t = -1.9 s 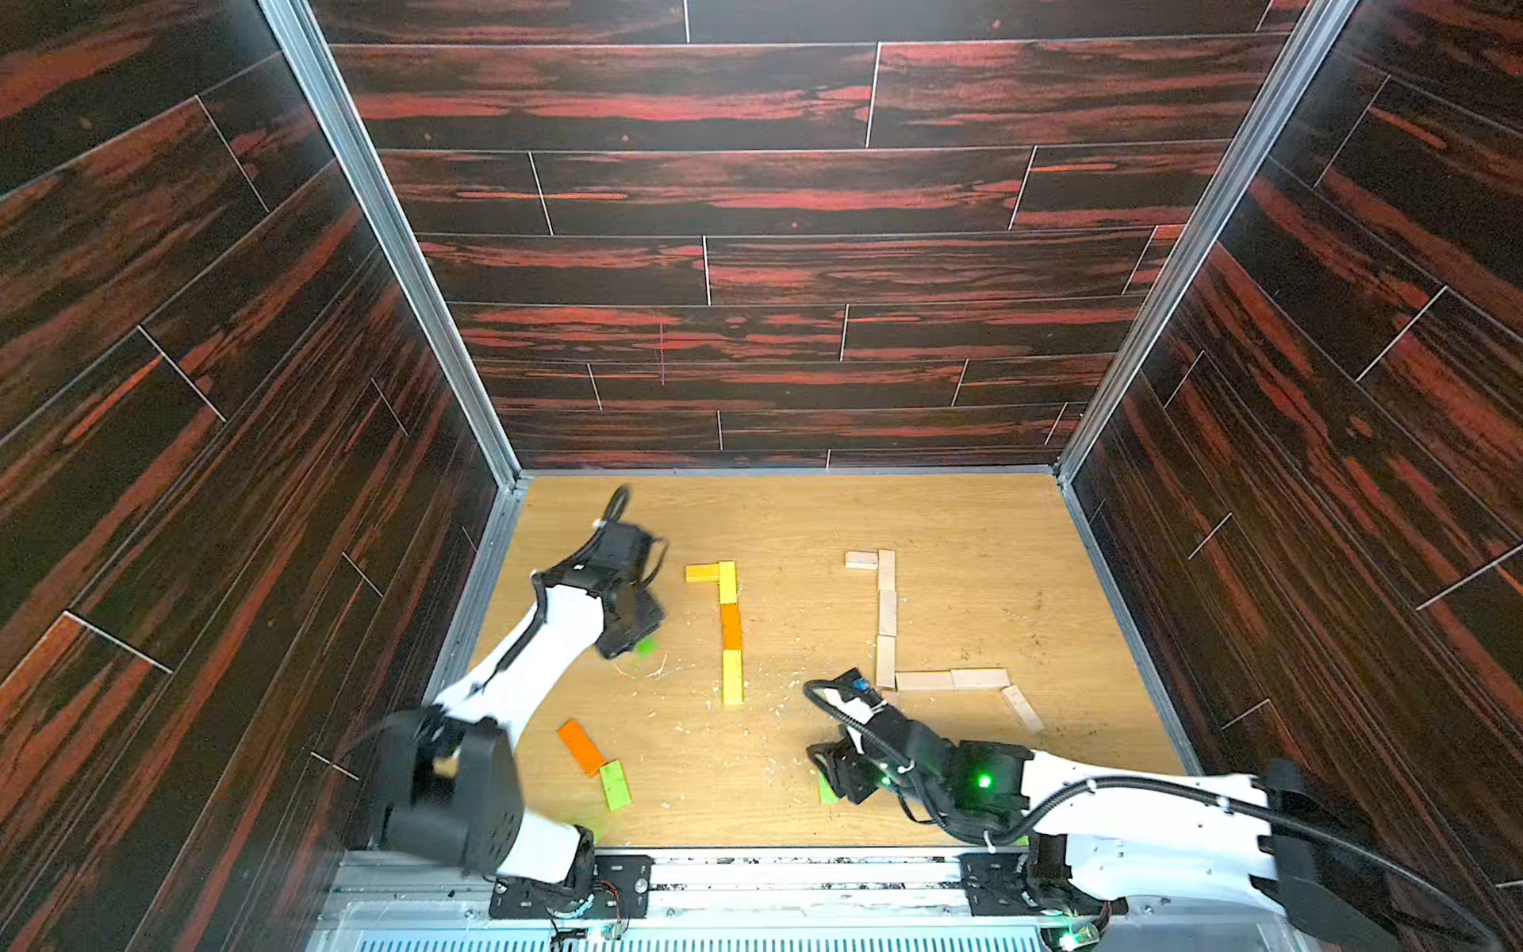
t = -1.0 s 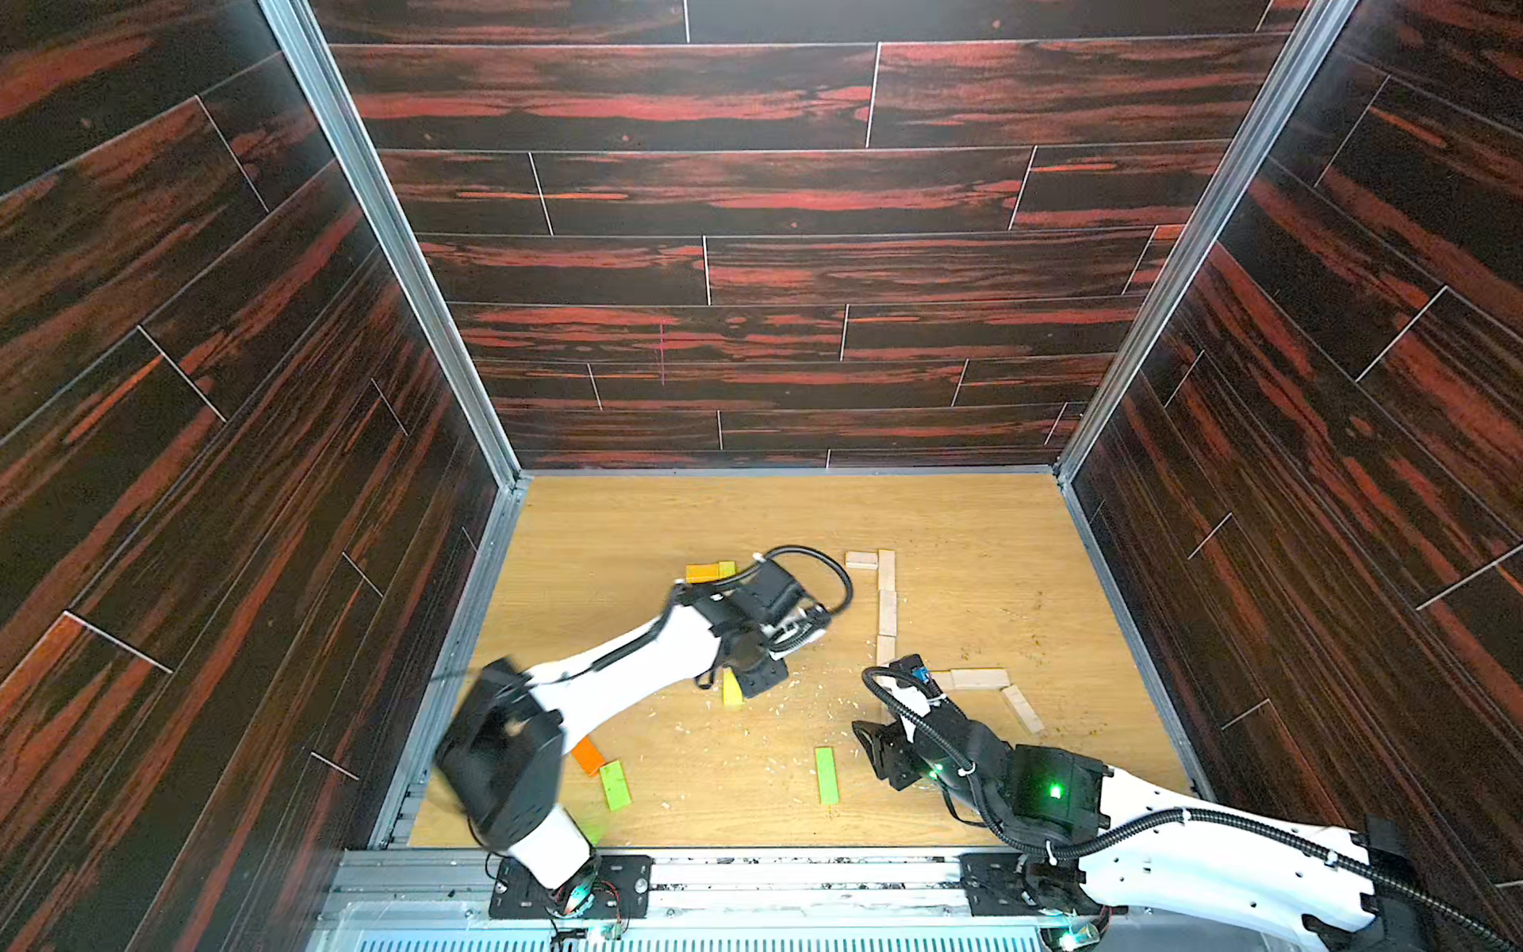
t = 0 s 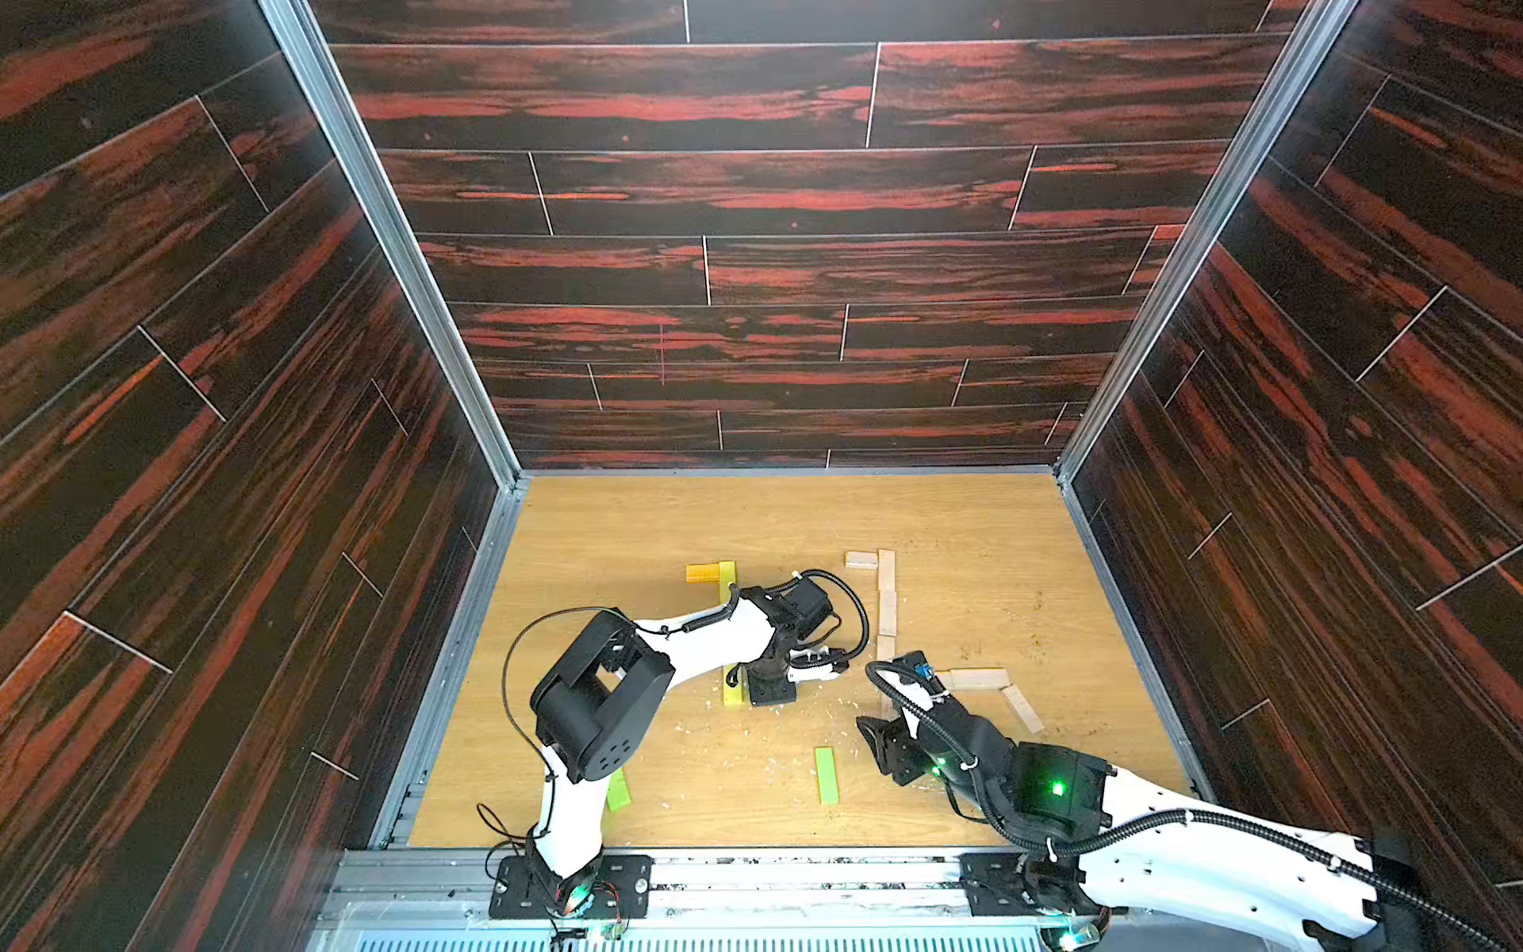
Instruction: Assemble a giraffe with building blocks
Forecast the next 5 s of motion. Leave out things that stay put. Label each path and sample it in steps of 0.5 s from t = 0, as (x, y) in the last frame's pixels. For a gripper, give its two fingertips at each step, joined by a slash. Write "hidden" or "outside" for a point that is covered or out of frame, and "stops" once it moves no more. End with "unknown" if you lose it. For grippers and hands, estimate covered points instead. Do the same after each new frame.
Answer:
robot's left gripper: (773, 677)/(776, 704) (771, 684)/(773, 705) (766, 684)/(768, 705) (765, 684)/(766, 705) (763, 684)/(765, 706) (764, 662)/(768, 719) (727, 602)/(760, 659) (546, 731)/(610, 703) (536, 789)/(575, 741) (561, 778)/(585, 738) (573, 762)/(592, 736)
robot's right gripper: (861, 717)/(894, 702) (860, 719)/(893, 703) (858, 718)/(891, 702) (857, 719)/(890, 703) (857, 719)/(890, 703) (855, 719)/(888, 703) (855, 717)/(887, 701) (833, 731)/(862, 713) stops

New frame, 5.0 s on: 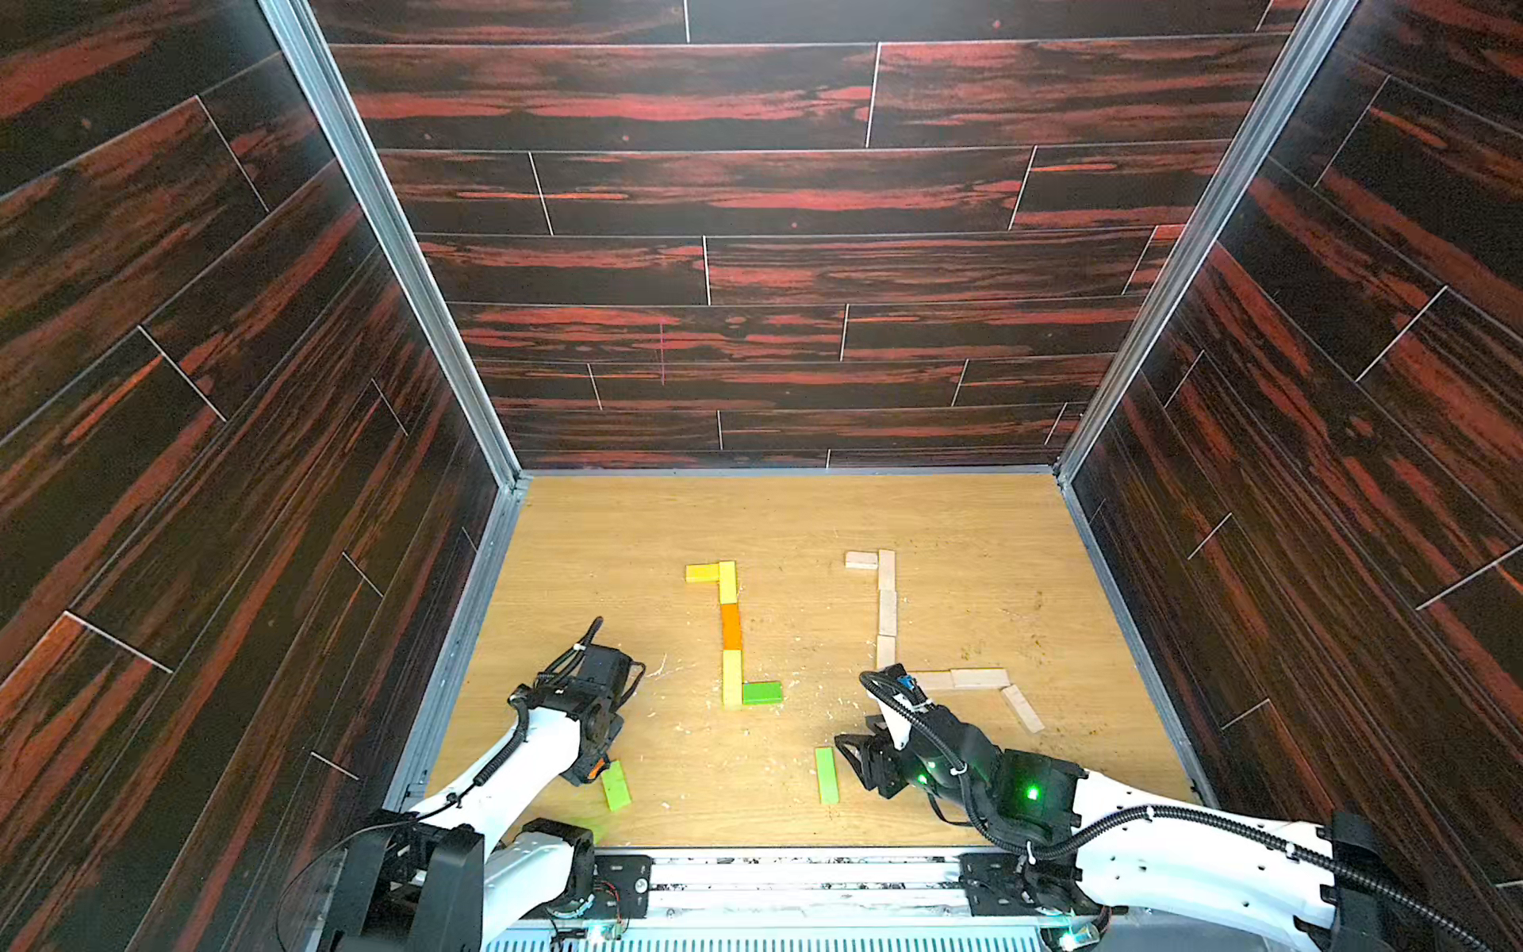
orange block: (588, 752) (589, 693) hidden (771, 585) (809, 625) (825, 672) (821, 688) stops
robot's left gripper: (573, 762)/(592, 736) (579, 739)/(593, 722) (619, 624)/(636, 612) (745, 585)/(763, 590) (811, 621)/(822, 637) (819, 667)/(824, 686) (816, 677)/(819, 695) stops
robot's right gripper: (839, 737)/(867, 720) (839, 733)/(867, 717) (858, 724)/(888, 709) (878, 714)/(907, 701) (892, 711)/(920, 698) (896, 711)/(924, 699) (893, 713)/(921, 700) stops

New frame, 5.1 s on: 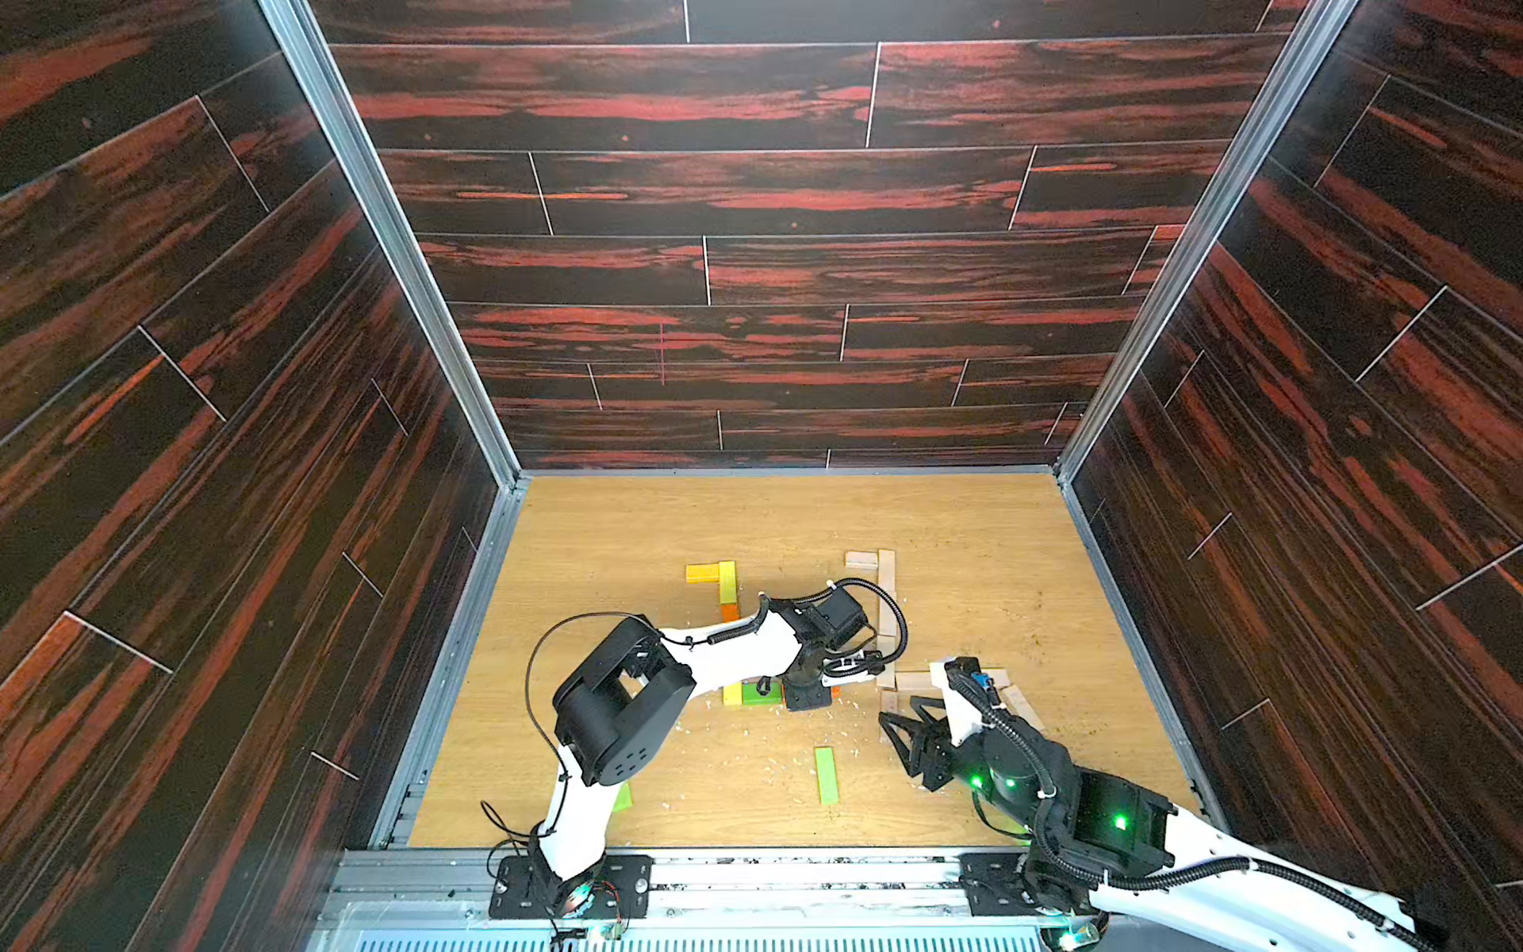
lime green block: (826, 776) (826, 776) (826, 776) (826, 776) (826, 776) (826, 776) (833, 758) (839, 740) stops
robot's left gripper: (808, 680)/(811, 697) (805, 679)/(808, 699) (804, 666)/(810, 707) (779, 586)/(806, 628) (604, 600)/(660, 605) (576, 626)/(632, 625) stops
robot's right gripper: (883, 713)/(912, 700) (881, 713)/(910, 700) (879, 714)/(907, 701) (870, 715)/(900, 704) (803, 764)/(843, 755) (799, 776)/(836, 770) (824, 765)/(840, 763) (827, 733)/(843, 732) (827, 730)/(844, 728) (827, 722)/(845, 720) (824, 716)/(840, 714)

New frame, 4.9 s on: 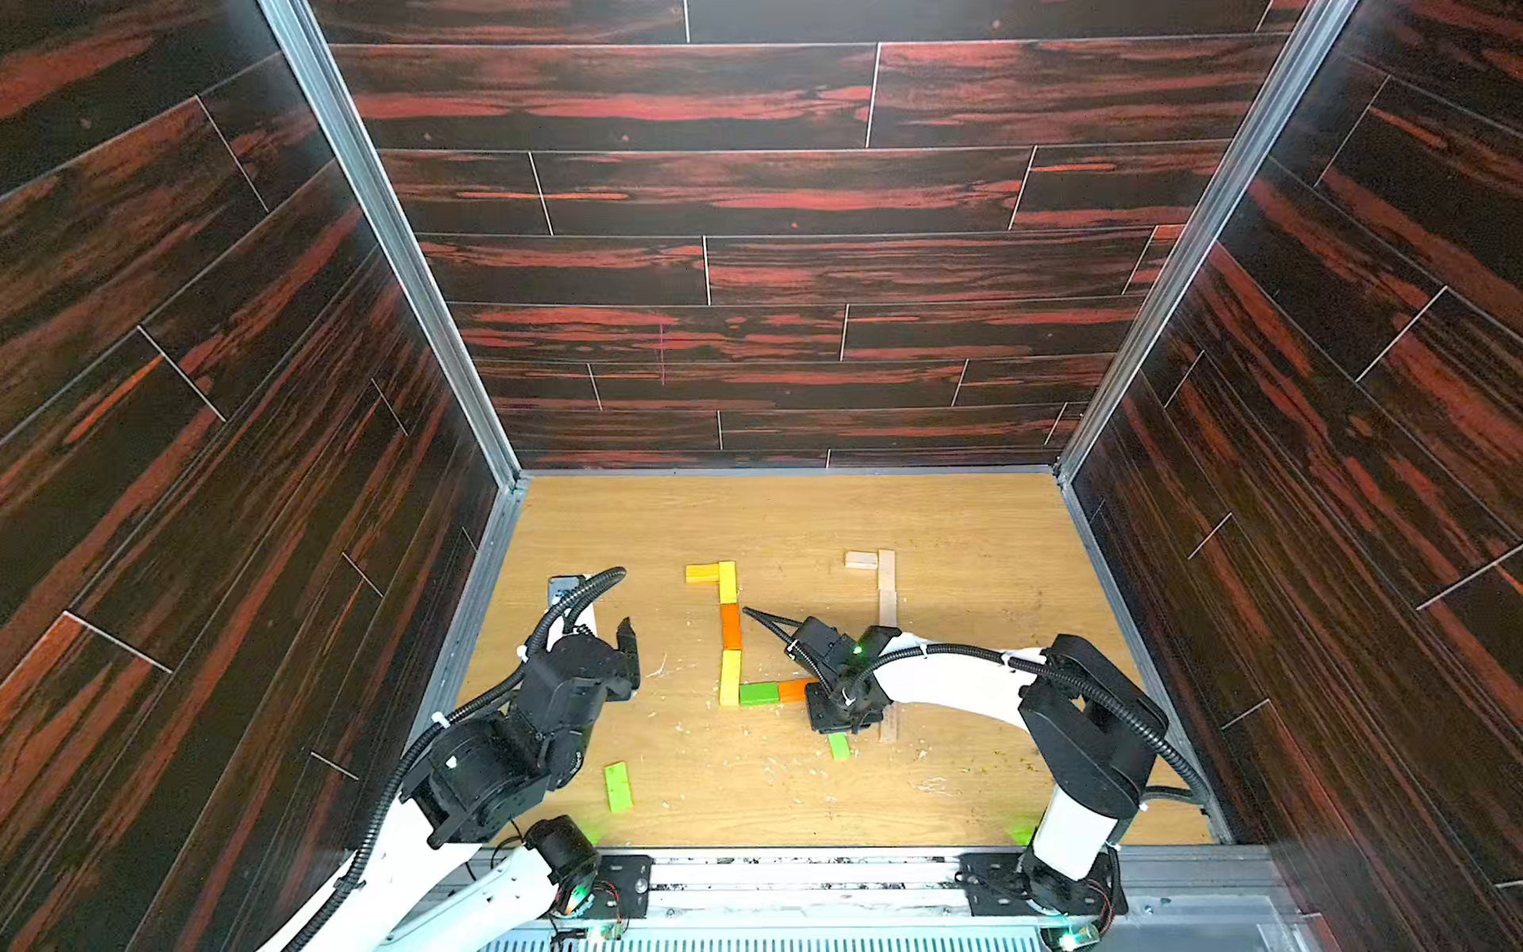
robot's left gripper: (572, 625)/(628, 623) (570, 625)/(626, 623) (569, 625)/(625, 622) (567, 625)/(624, 622) (568, 624)/(624, 622) (567, 624)/(624, 622) (567, 624)/(623, 622) (567, 624)/(623, 622) (560, 628)/(618, 625) (557, 701)/(627, 681) (597, 781)/(648, 752)
robot's right gripper: (824, 717)/(840, 715) (823, 711)/(839, 709) (819, 708)/(837, 705) (818, 714)/(841, 710) (821, 718)/(835, 715) (824, 715)/(838, 712) (826, 712)/(840, 710) (824, 712)/(842, 709) (818, 702)/(849, 696) (834, 692)/(866, 685) (838, 701)/(870, 694)

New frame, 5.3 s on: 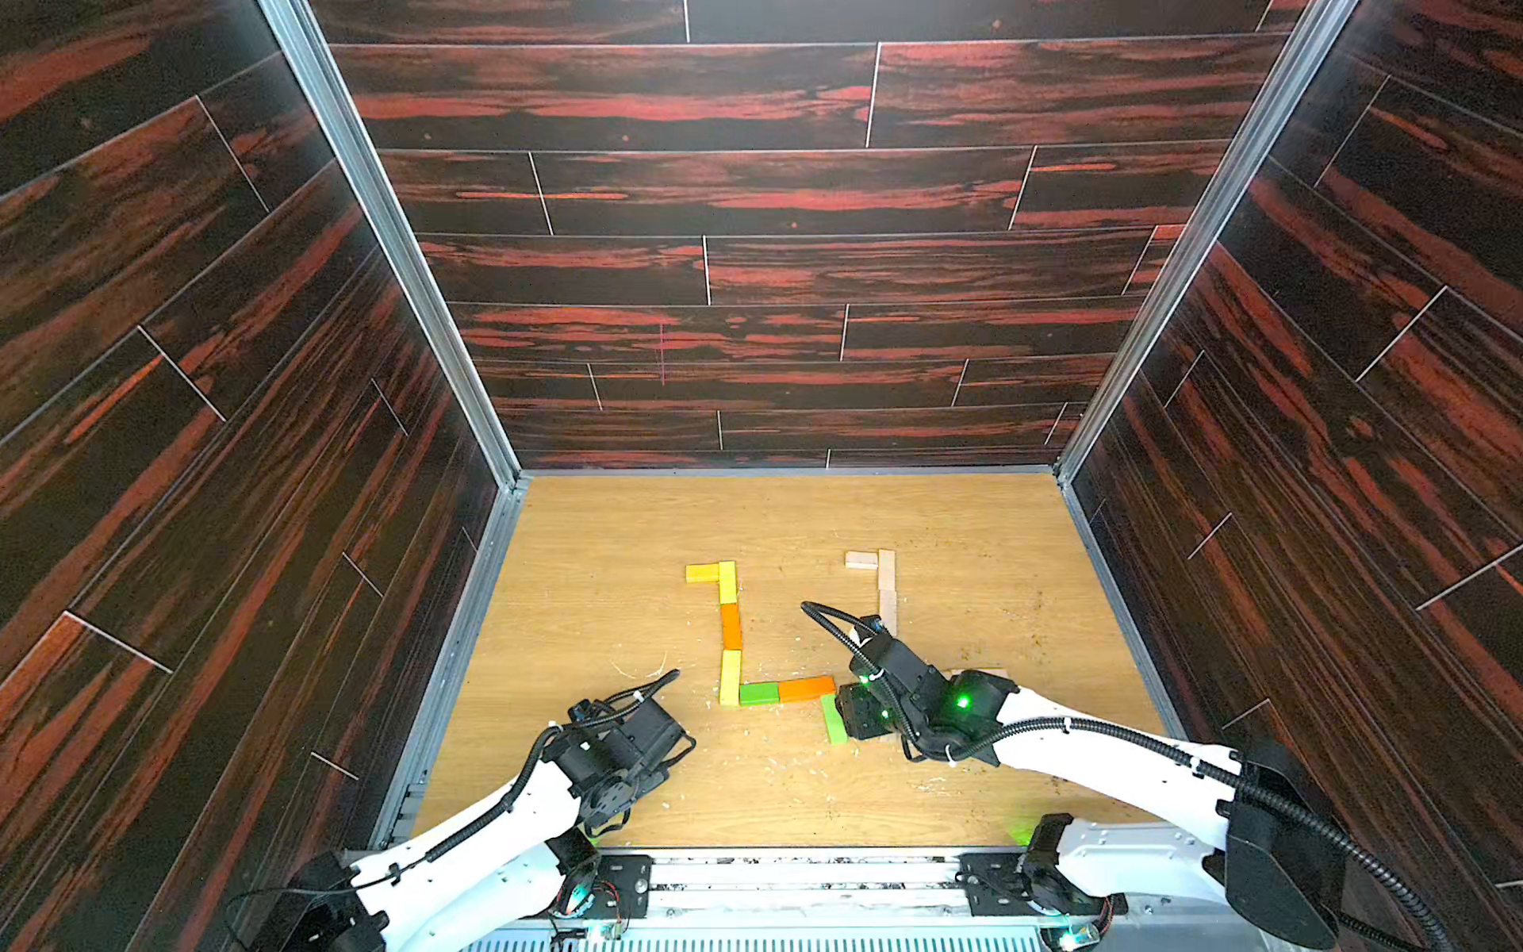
robot's left gripper: (606, 795)/(647, 767) (617, 783)/(636, 772) (703, 741)/(723, 742) (717, 741)/(745, 750) (710, 749)/(746, 759) (711, 752)/(730, 757) (714, 742)/(732, 746) (716, 737)/(734, 741) stops

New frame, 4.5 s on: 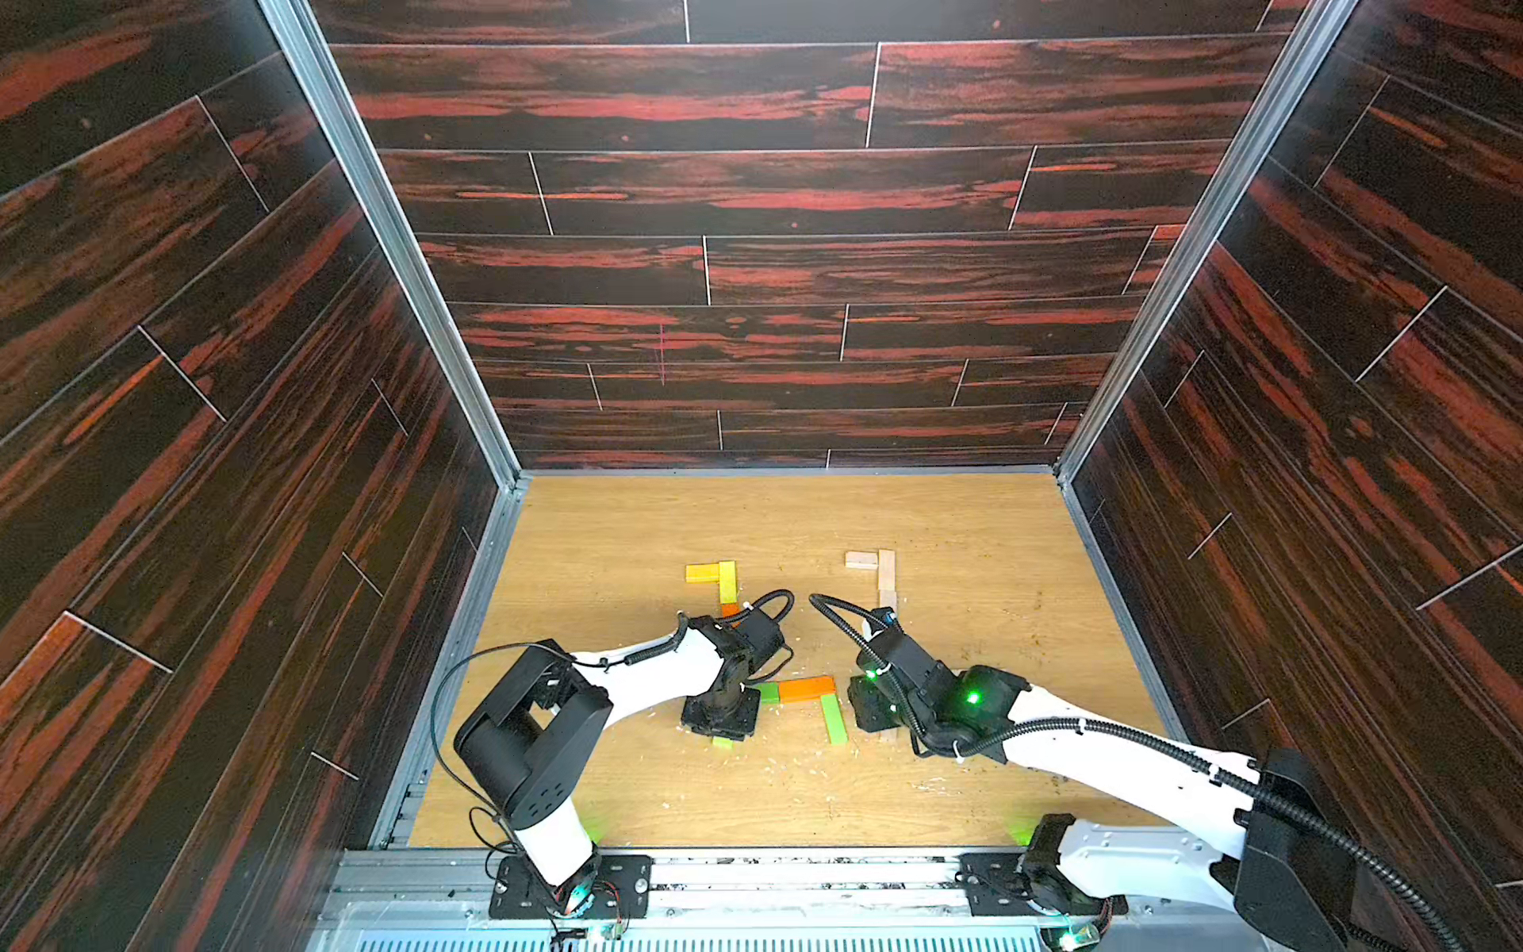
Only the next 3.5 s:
robot's left gripper: (717, 731)/(735, 734) (716, 728)/(735, 732) (708, 723)/(742, 729) (681, 640)/(737, 646) (518, 625)/(581, 592) (492, 663)/(548, 625) (498, 638)/(552, 602) (535, 613)/(592, 592)
robot's right gripper: (852, 689)/(885, 683) (856, 688)/(888, 683) (856, 687)/(889, 682) (863, 675)/(896, 671) (964, 597)/(1002, 606) (1005, 613)/(1064, 629) (1012, 578)/(1072, 596) (1005, 576)/(1063, 590)

